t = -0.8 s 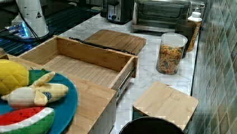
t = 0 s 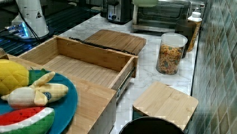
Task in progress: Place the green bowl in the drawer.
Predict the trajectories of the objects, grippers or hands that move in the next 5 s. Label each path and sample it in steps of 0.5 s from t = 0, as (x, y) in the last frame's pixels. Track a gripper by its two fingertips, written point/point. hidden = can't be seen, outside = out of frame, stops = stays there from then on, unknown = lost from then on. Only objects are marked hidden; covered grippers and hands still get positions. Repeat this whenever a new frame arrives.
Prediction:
green bowl: (145, 0) (124, 8) (107, 18) (97, 28) (87, 39) (81, 52) (77, 60) (75, 65) stops
black robot gripper: outside outside (92, 14)/(95, 14) (82, 26)/(85, 26) (72, 38)/(75, 38) (68, 54)/(71, 54) (63, 60)/(69, 61) (57, 63)/(68, 66) (52, 61)/(70, 67) (50, 61)/(70, 68) (50, 62)/(70, 68)

